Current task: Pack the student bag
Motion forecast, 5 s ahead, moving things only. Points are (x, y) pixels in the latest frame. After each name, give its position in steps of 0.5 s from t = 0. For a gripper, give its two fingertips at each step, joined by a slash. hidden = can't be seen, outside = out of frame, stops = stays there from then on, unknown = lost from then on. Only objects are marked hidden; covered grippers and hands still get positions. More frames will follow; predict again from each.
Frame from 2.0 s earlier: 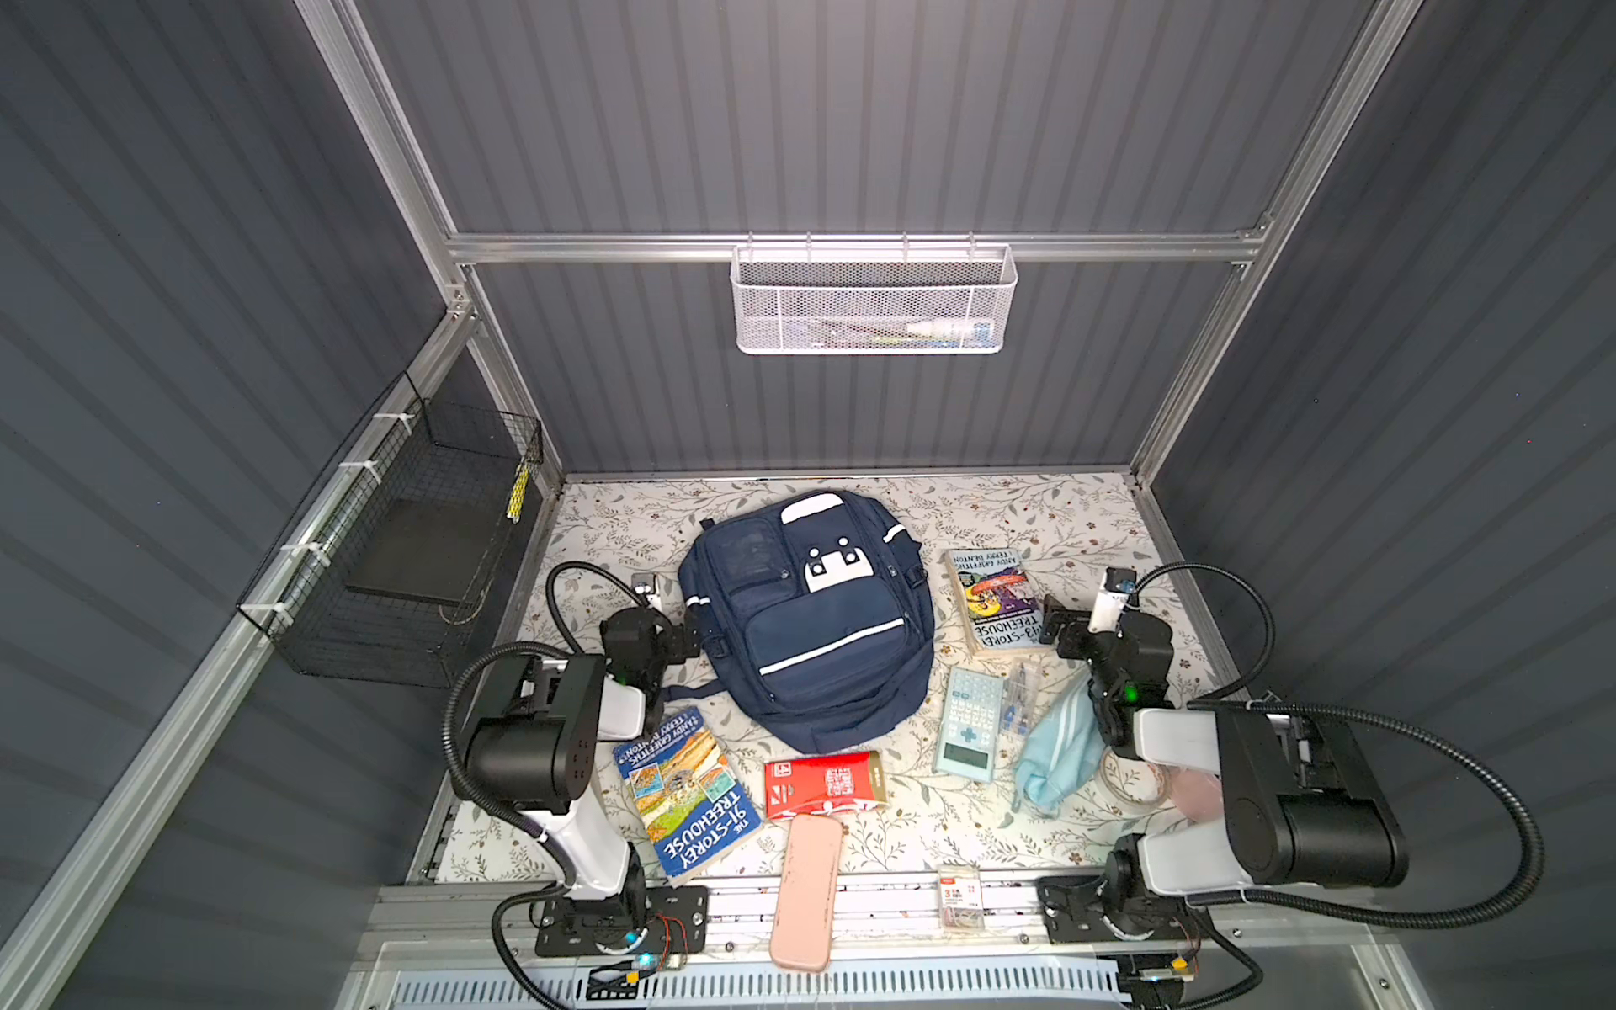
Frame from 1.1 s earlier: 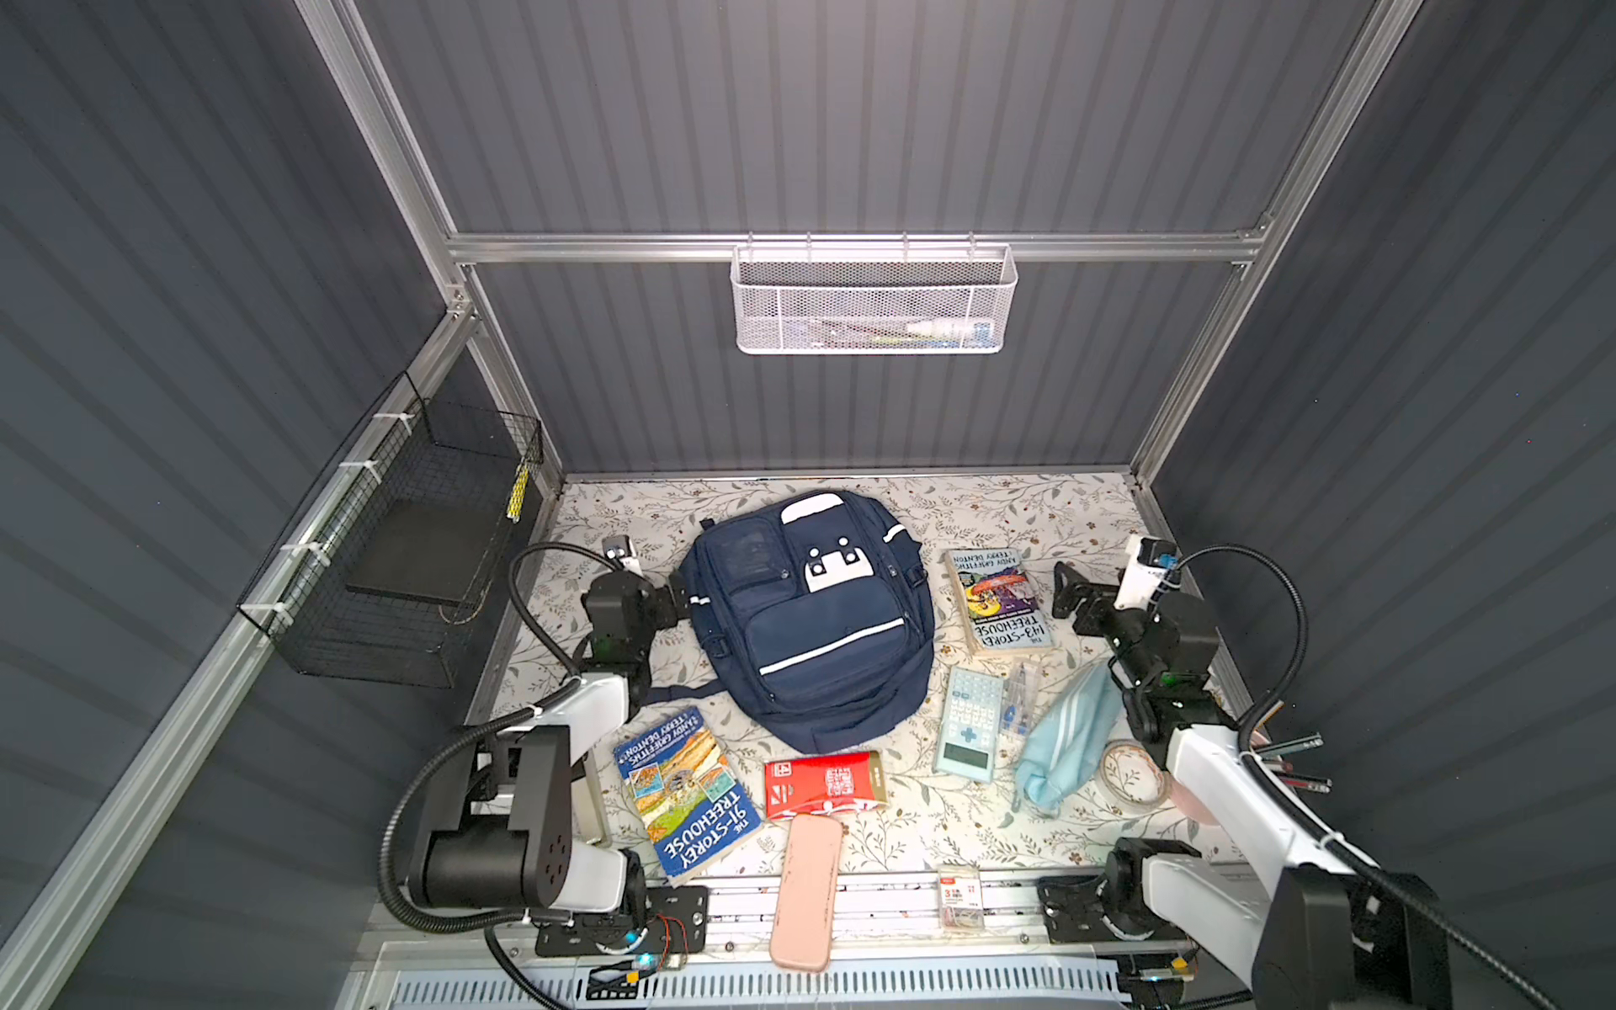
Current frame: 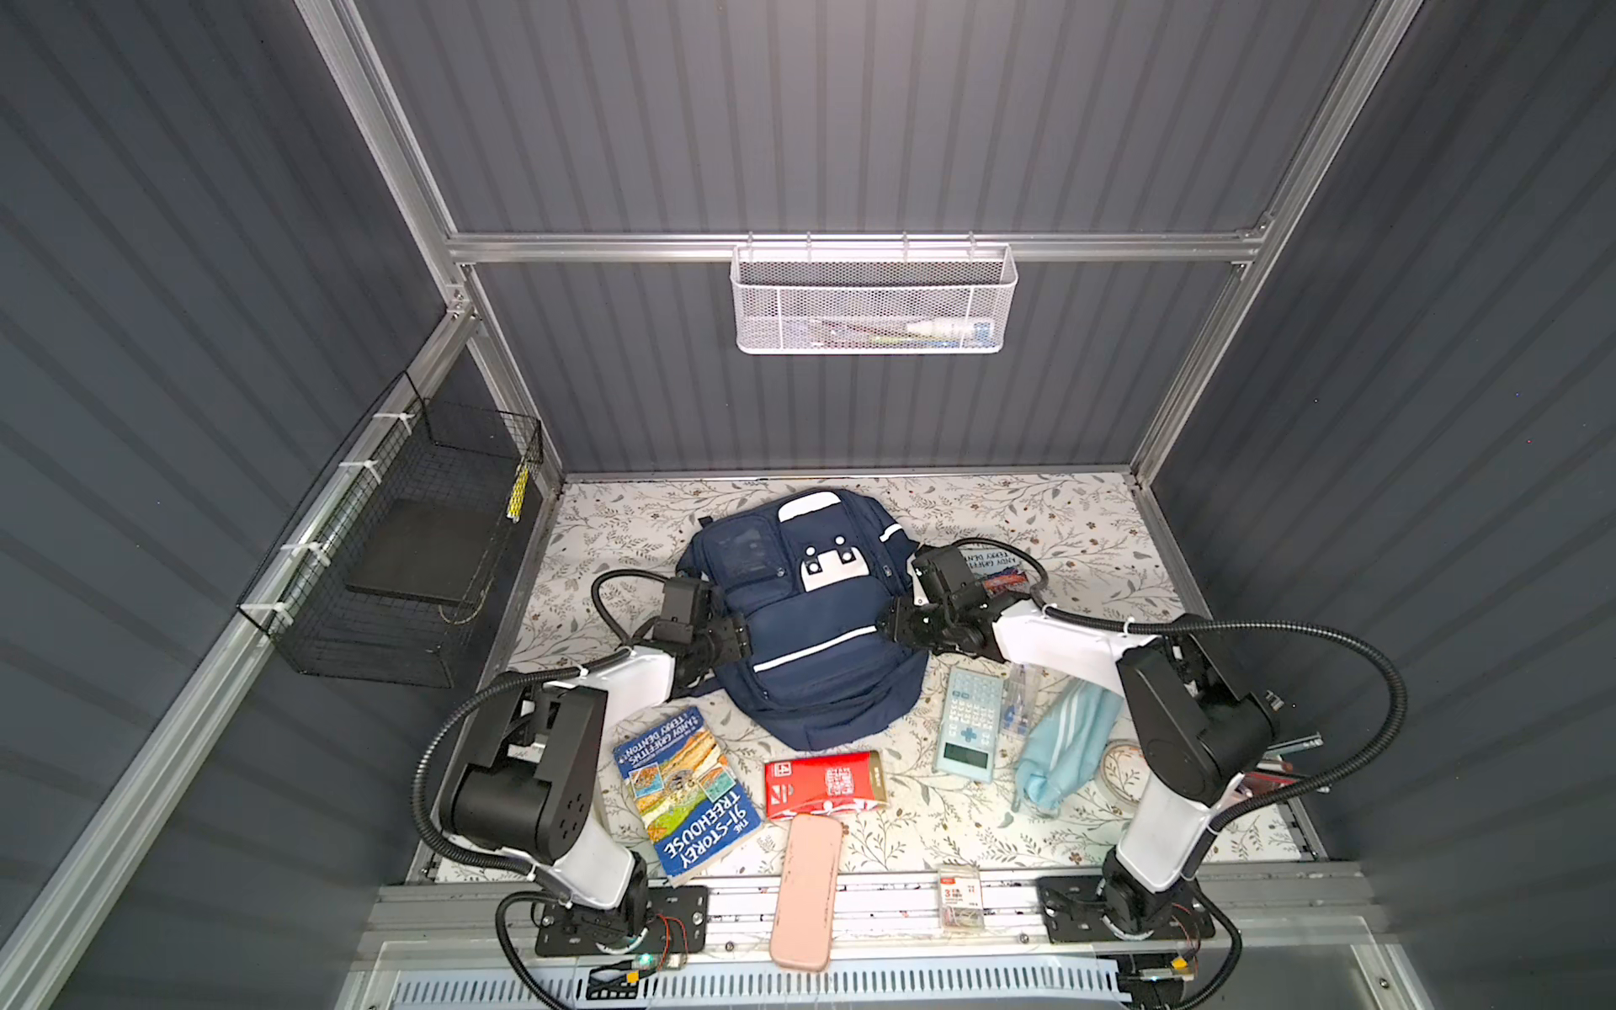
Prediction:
navy blue backpack: (803, 619) (783, 603) (788, 606) (790, 608) (788, 604) (785, 599) (785, 598) (785, 596) (773, 592) stops
robot's left gripper: (708, 644)/(749, 634) (700, 589)/(737, 581) (687, 551)/(737, 541) (734, 623)/(774, 614) (757, 575)/(790, 568) (743, 550)/(796, 544) (743, 613)/(792, 608) (747, 634)/(788, 626) (822, 681)/(853, 685) (829, 658)/(851, 659) (843, 649)/(850, 649)
robot's right gripper: (873, 624)/(904, 628) (826, 641)/(845, 644) (868, 549)/(902, 557) (882, 566)/(886, 567) (889, 627)/(894, 629) (887, 624)/(916, 592) (879, 668)/(878, 626) (866, 657)/(866, 656) (857, 624)/(857, 624) stops

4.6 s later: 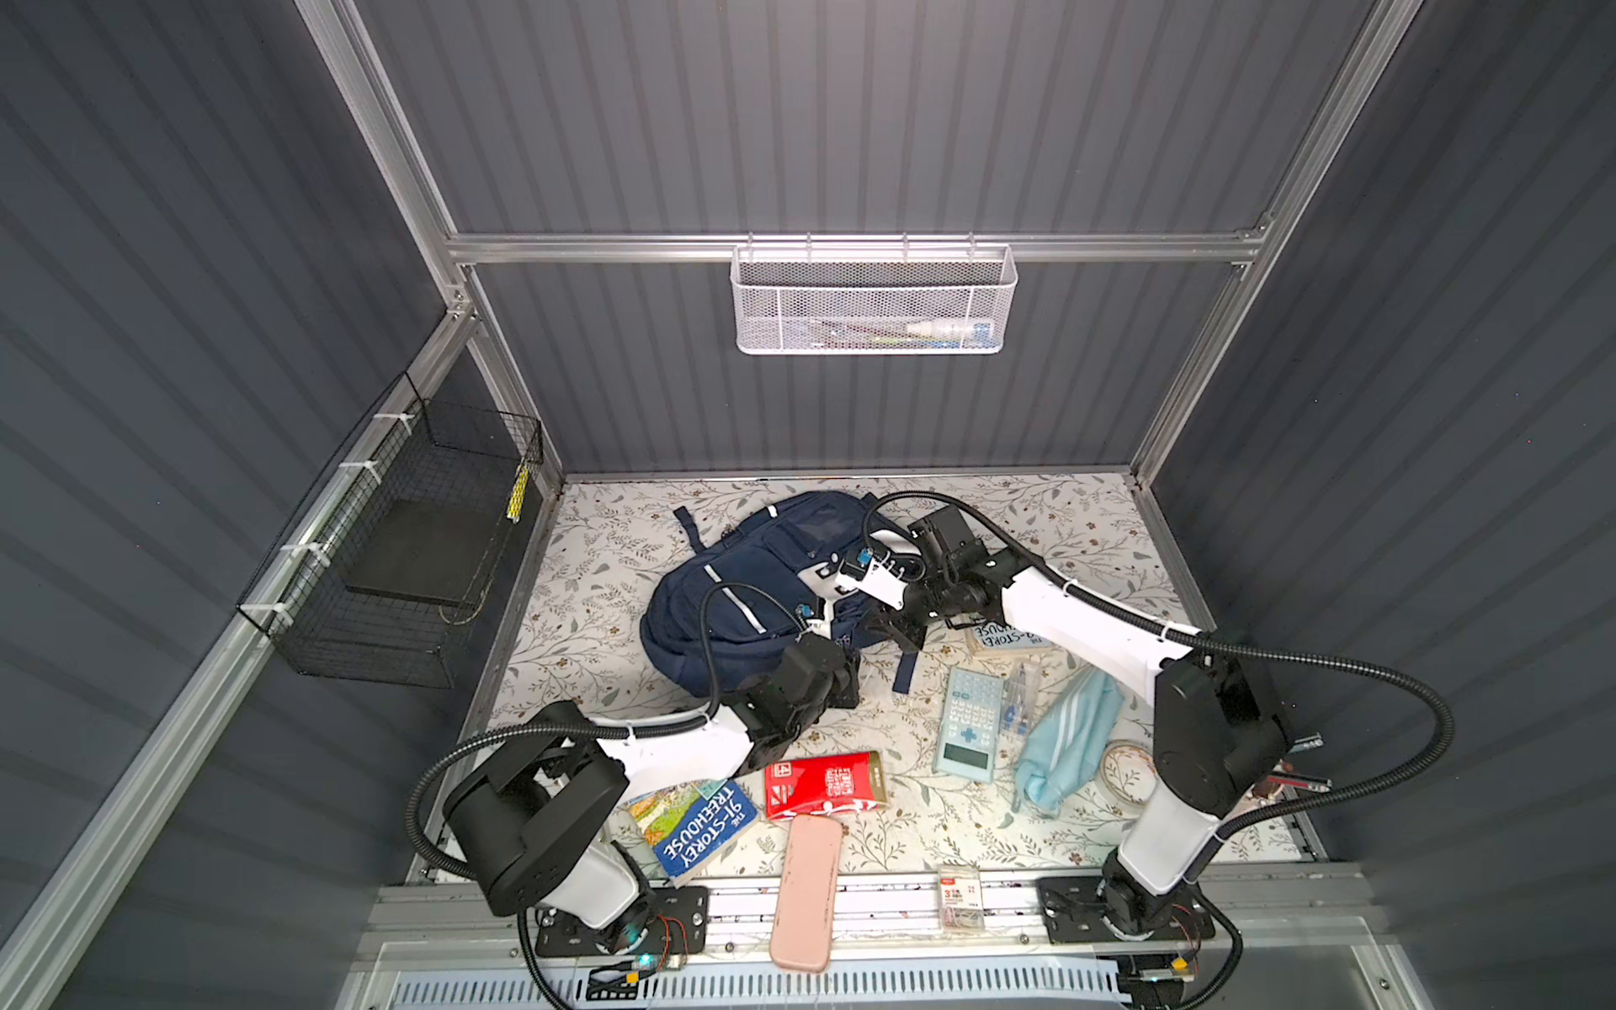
navy blue backpack: (768, 593) (770, 593) (773, 593) (773, 593) (773, 591) (787, 589) (809, 583) (818, 581) (829, 585) (824, 593) (804, 600)
robot's left gripper: (834, 655)/(856, 655) (842, 649)/(849, 649) (827, 651)/(839, 651) (826, 654)/(839, 654) (836, 651)/(837, 651) (805, 665)/(807, 665) (807, 679)/(809, 679) (805, 671)/(807, 671) (754, 651)/(756, 651) (712, 649)/(714, 649) (784, 685)/(786, 685)
robot's right gripper: (858, 626)/(858, 626) (858, 625)/(858, 625) (861, 625)/(861, 625) (859, 625)/(859, 625) (858, 627)/(858, 627) (873, 626)/(873, 626) (860, 676)/(871, 637) (831, 655)/(832, 650) (854, 660)/(854, 660) (864, 645)/(870, 623) (826, 675)/(836, 634)

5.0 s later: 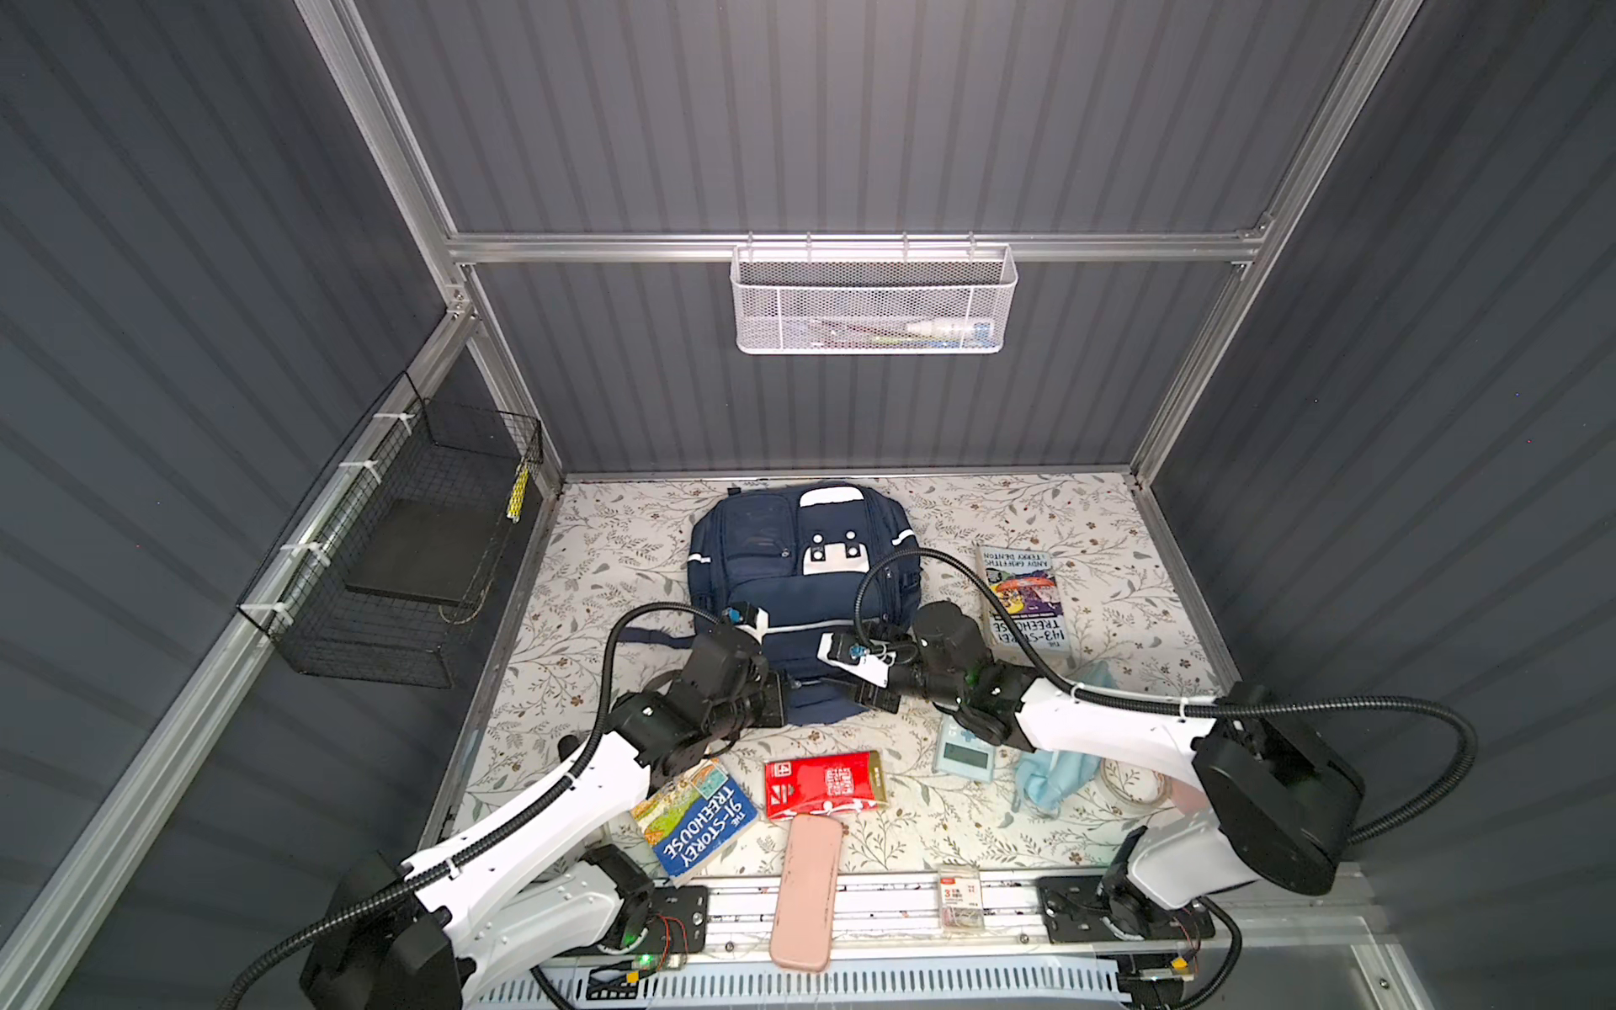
robot's left gripper: (785, 685)/(787, 685) (784, 682)/(785, 682) (715, 673)/(717, 672) (724, 663)/(725, 663) (742, 670)/(743, 669) (723, 661)/(724, 661) (699, 637)/(700, 637) (669, 616)/(725, 602) (782, 592)/(841, 613) (917, 560)/(964, 576) (972, 591)/(1003, 598)
robot's right gripper: (824, 678)/(833, 638) (814, 683)/(814, 681) (850, 682)/(850, 681) (829, 685)/(833, 651) (776, 706)/(786, 671) (792, 702)/(792, 702) (805, 700)/(805, 699) (808, 707)/(814, 673) (903, 615)/(945, 602) (1032, 582)/(1080, 605) (1039, 592)/(1078, 618)

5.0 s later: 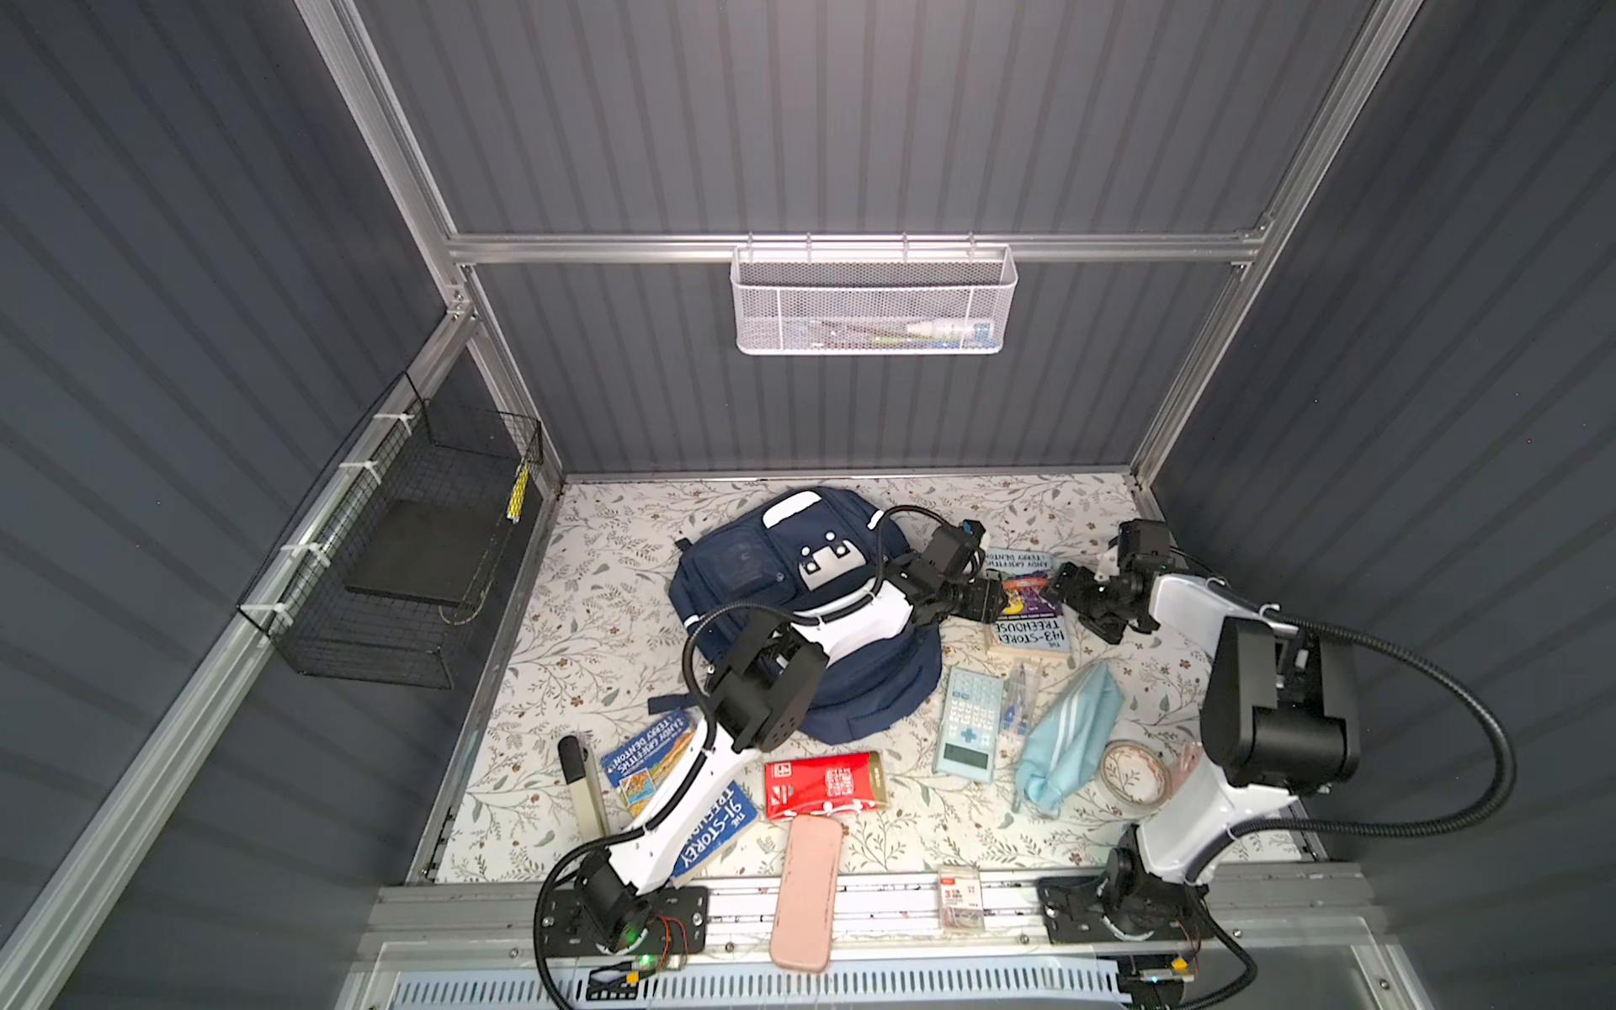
light blue 143-Storey Treehouse book: (1023, 601) (1020, 598) (1007, 586) (1014, 562) (1019, 550) (1013, 585) (1010, 606) (1005, 614) (942, 619) (868, 614) hidden
robot's left gripper: (970, 592)/(1003, 599) (977, 593)/(990, 594) (974, 580)/(977, 580) (975, 579)/(978, 579) (959, 573)/(987, 575) (857, 575)/(889, 587) (830, 637)/(862, 660) (849, 645)/(853, 648) (828, 550)/(829, 551) (853, 544)/(854, 544) (847, 530)/(849, 530)
robot's right gripper: (1039, 591)/(1079, 617) (1024, 589)/(1053, 613) (1011, 585)/(1033, 609) (1014, 585)/(1018, 590) (1032, 554)/(1037, 559) (1023, 608)/(1029, 611) (1022, 616)/(1027, 621) (1017, 623)/(1023, 627) (956, 624)/(960, 629) (886, 614)/(890, 619) (819, 584)/(824, 588)

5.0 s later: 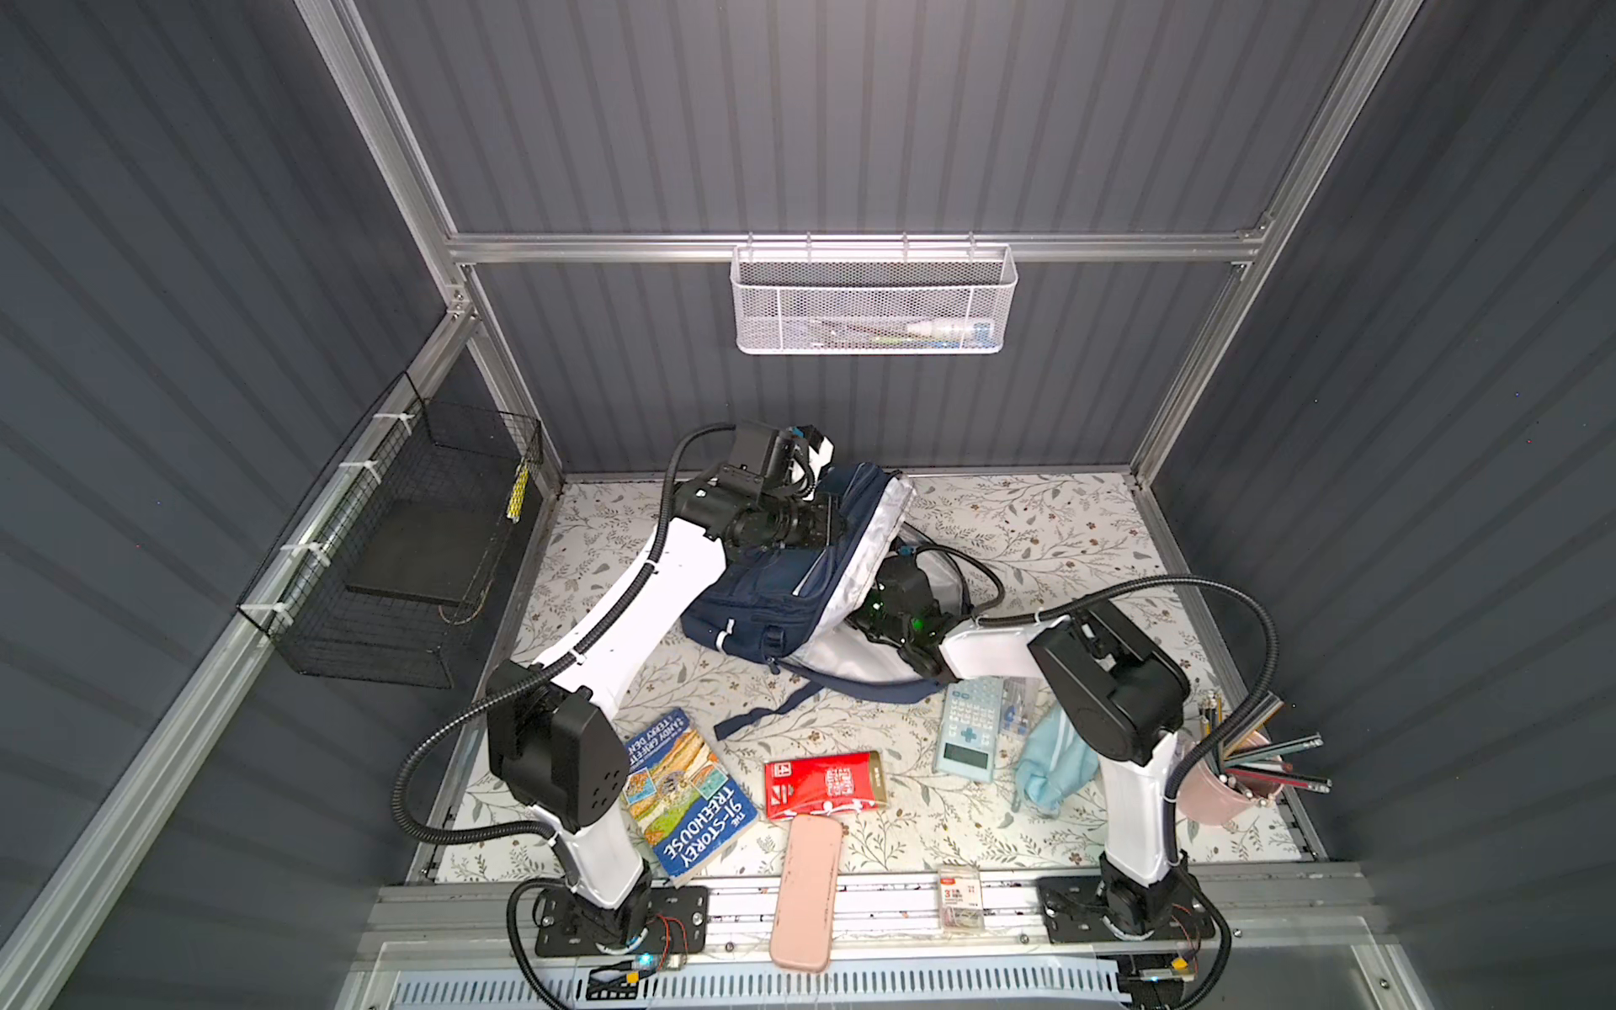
blue and yellow 91-Storey Treehouse book: (679, 790) (679, 790) (679, 790) (679, 790) (679, 790) (679, 791) (684, 784) (696, 761) (707, 739) (712, 721) (707, 709)
robot's left gripper: (847, 530)/(849, 530) (844, 547)/(846, 547) (843, 587)/(854, 586) (780, 563)/(835, 557) (638, 723)/(706, 702) (617, 812)/(670, 775) (645, 811)/(678, 777) (663, 785)/(686, 760) (662, 769)/(698, 734) (671, 745)/(689, 720) (672, 730)/(687, 710)
robot's right gripper: (819, 584)/(824, 588) (837, 593)/(858, 611) (925, 623)/(957, 639) (852, 664)/(895, 656) (782, 702)/(822, 688) (740, 714)/(769, 694) (712, 758)/(739, 738) (706, 736)/(733, 729) (715, 729)/(741, 723) (722, 711)/(749, 708) (730, 697)/(742, 698)

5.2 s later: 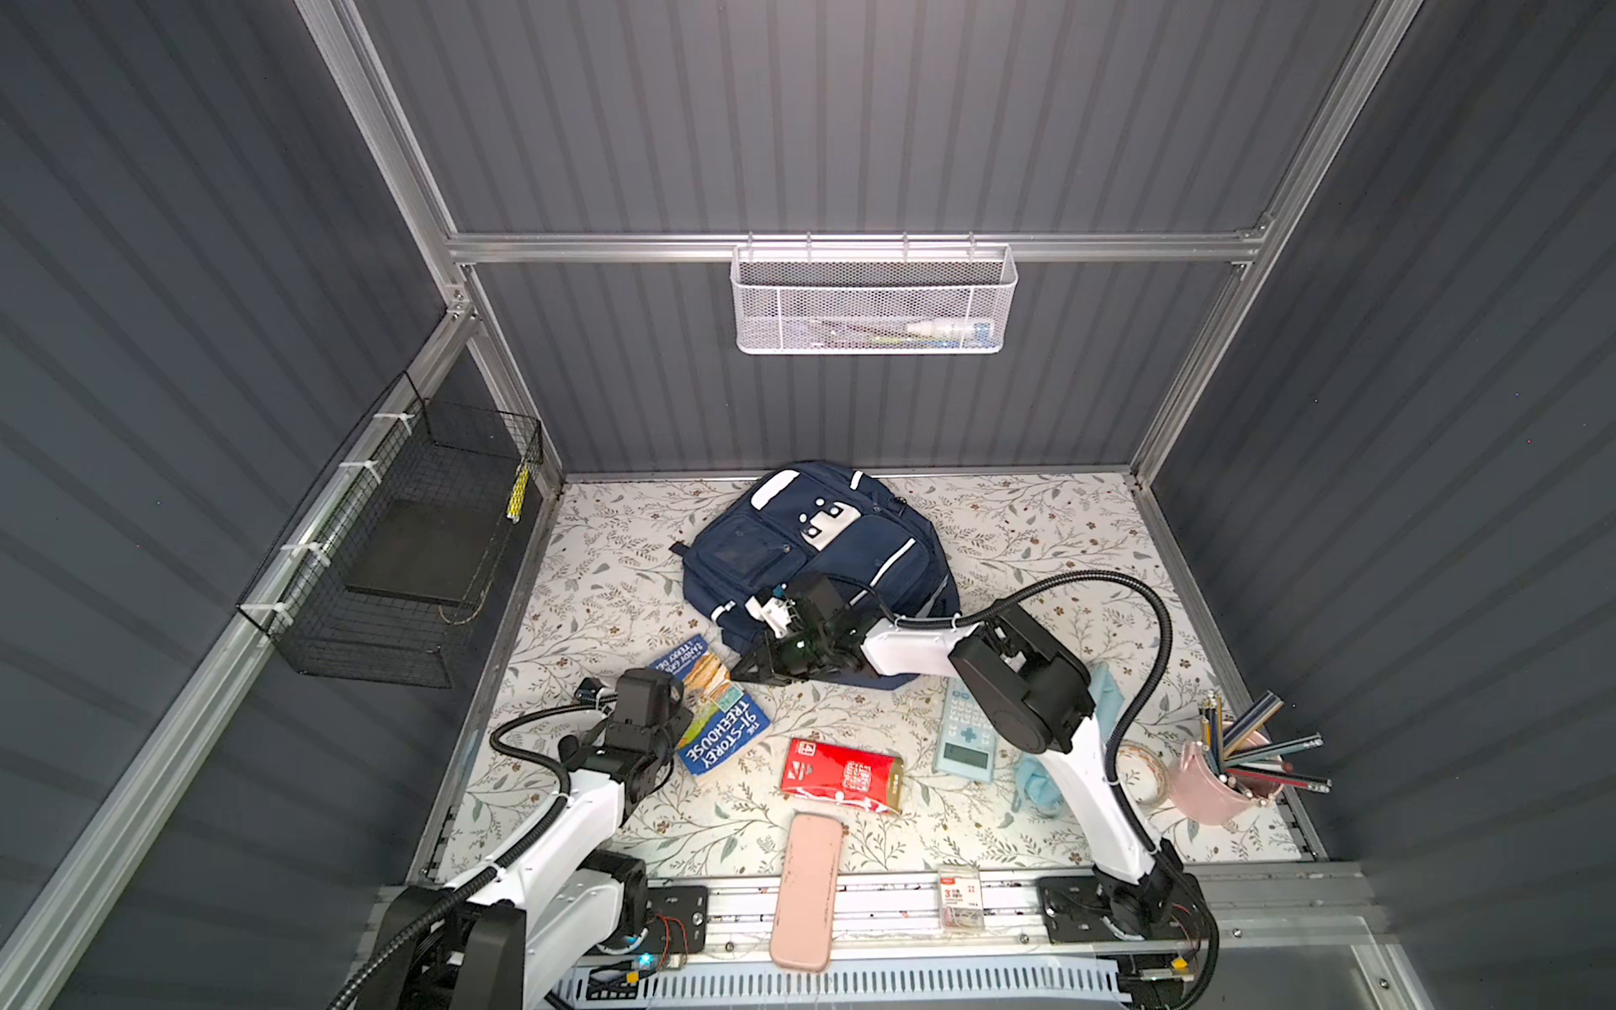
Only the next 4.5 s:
blue and yellow 91-Storey Treehouse book: (704, 704) (723, 701) (735, 698) (733, 698) (731, 699) (725, 698) (719, 700) (774, 666) (878, 615) (1013, 597)
robot's left gripper: (665, 730)/(678, 711) (685, 724)/(697, 711) (694, 721)/(694, 721) (685, 729)/(712, 704) (684, 729)/(711, 704) (692, 719)/(709, 700) (694, 729)/(708, 709) (676, 681)/(711, 654) (732, 621)/(779, 614) (843, 579)/(887, 599)
robot's right gripper: (724, 684)/(728, 684) (715, 707)/(722, 704) (755, 686)/(780, 678) (747, 707)/(783, 694) (768, 715)/(808, 704) (727, 711)/(762, 718) (733, 722)/(742, 724) (740, 688)/(749, 688) (894, 625)/(901, 628) (1030, 605)/(1036, 612)

